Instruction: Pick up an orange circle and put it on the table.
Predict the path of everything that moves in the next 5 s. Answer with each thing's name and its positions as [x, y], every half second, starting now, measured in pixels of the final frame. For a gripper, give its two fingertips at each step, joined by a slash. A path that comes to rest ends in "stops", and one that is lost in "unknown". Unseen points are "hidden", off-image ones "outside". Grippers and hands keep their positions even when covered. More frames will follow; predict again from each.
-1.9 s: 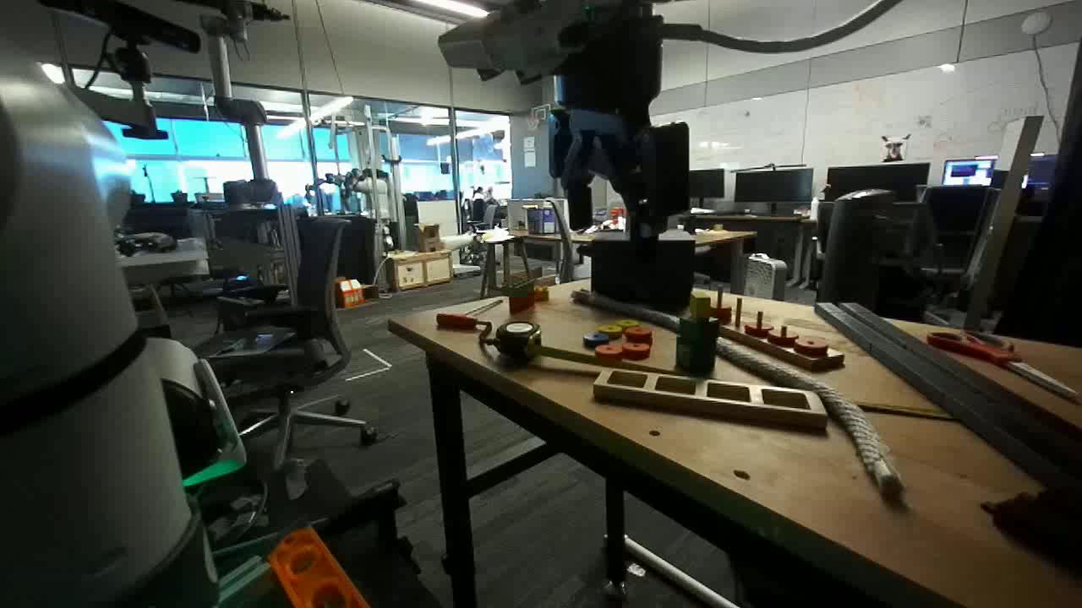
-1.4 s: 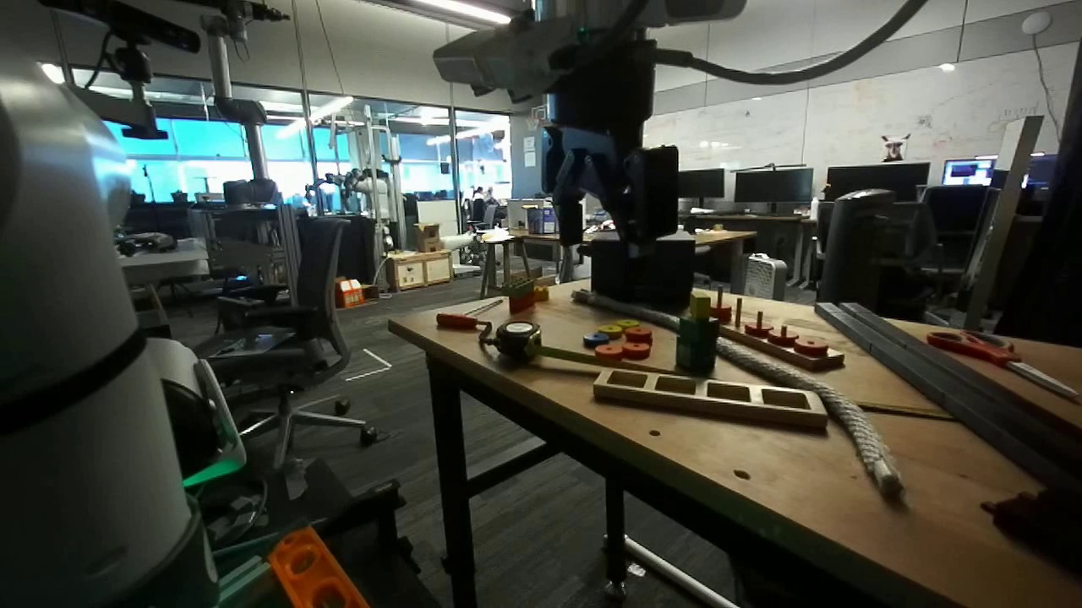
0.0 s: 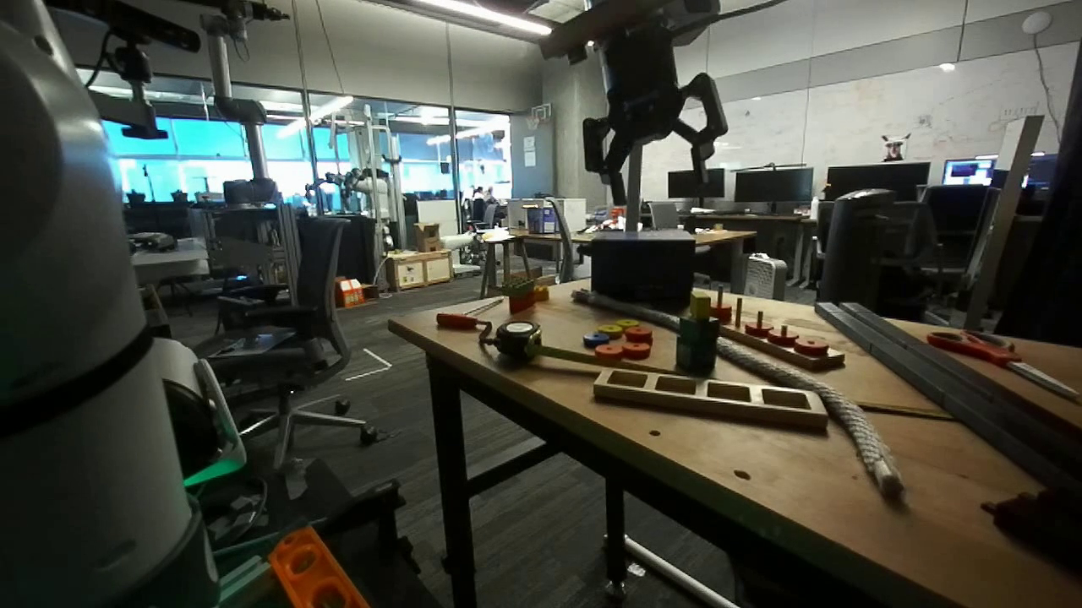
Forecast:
gripper: [701, 185]/[625, 205] [737, 160]/[666, 188] [765, 195]/[701, 215] [761, 238]/[702, 247] [737, 267]/[682, 270] [735, 292]/[681, 292] [735, 294]/[682, 293] [738, 304]/[687, 304] [743, 312]/[692, 311] [745, 302]/[695, 303] [748, 299]/[698, 301]

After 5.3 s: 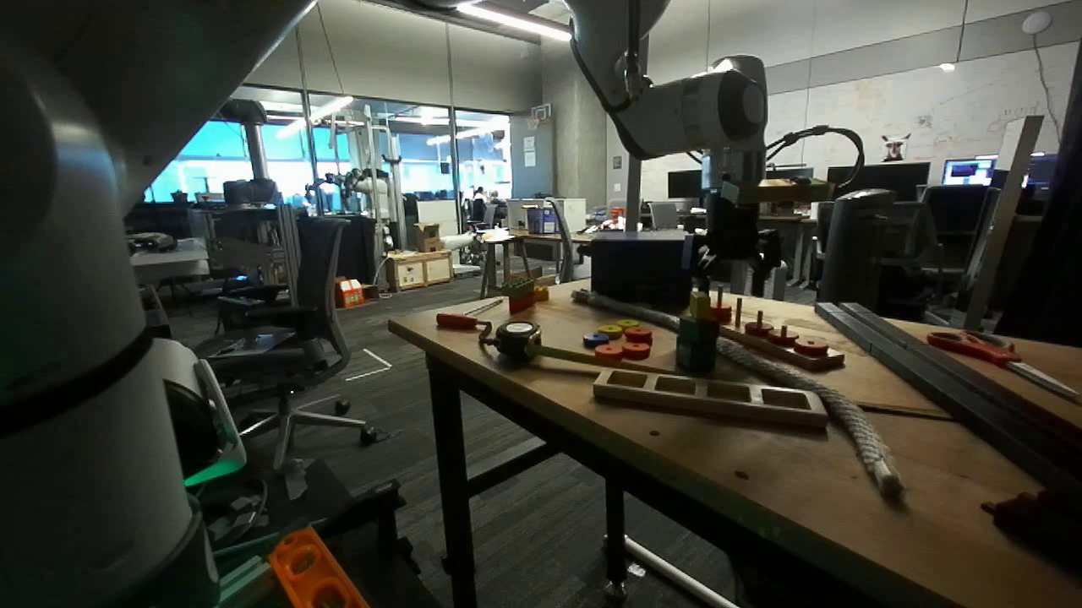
orange ring: [720, 311] [720, 311] [720, 311] [720, 311] [720, 311] [724, 311] [725, 311] [724, 308] [716, 284] [700, 261] [660, 270]
gripper: [757, 297]/[707, 302] [759, 296]/[709, 302] [756, 297]/[705, 300] [755, 298]/[703, 299] [754, 302]/[702, 303] [743, 310]/[712, 311] [739, 312]/[716, 312] [738, 309]/[715, 310] [736, 287]/[713, 288] [715, 263]/[692, 264] [674, 274]/[649, 274]

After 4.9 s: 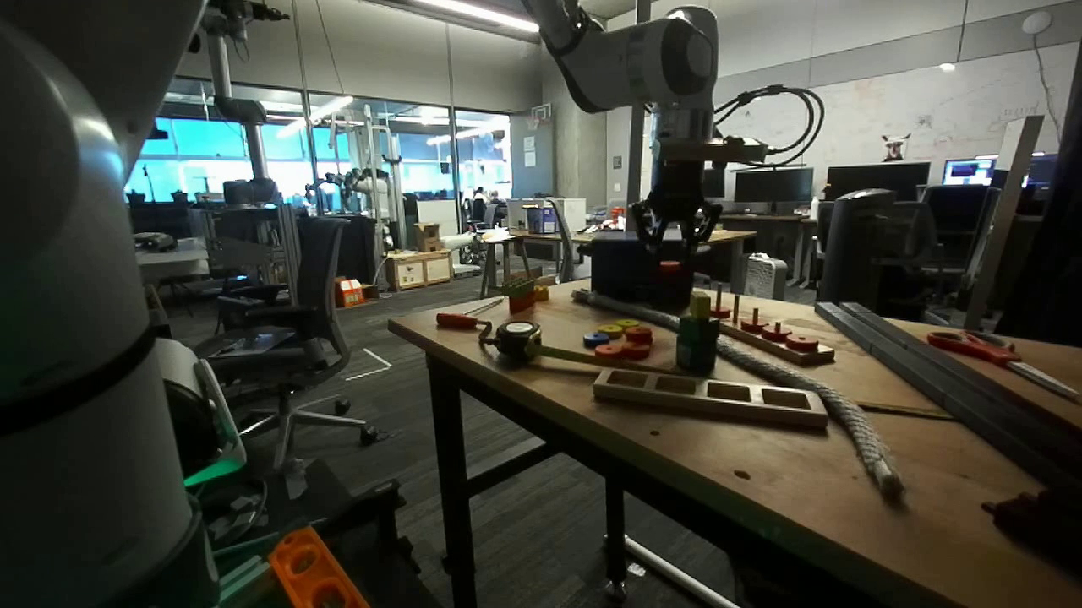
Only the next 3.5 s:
orange ring: [670, 265] [633, 283] [622, 303] [613, 323] [610, 331] stops
gripper: [685, 269]/[661, 269] [647, 288]/[622, 286] [631, 316]/[605, 314] [624, 330]/[598, 327] [634, 328]/[588, 324] [646, 275]/[587, 275] [643, 147]/[580, 165] [646, 12]/[579, 61]

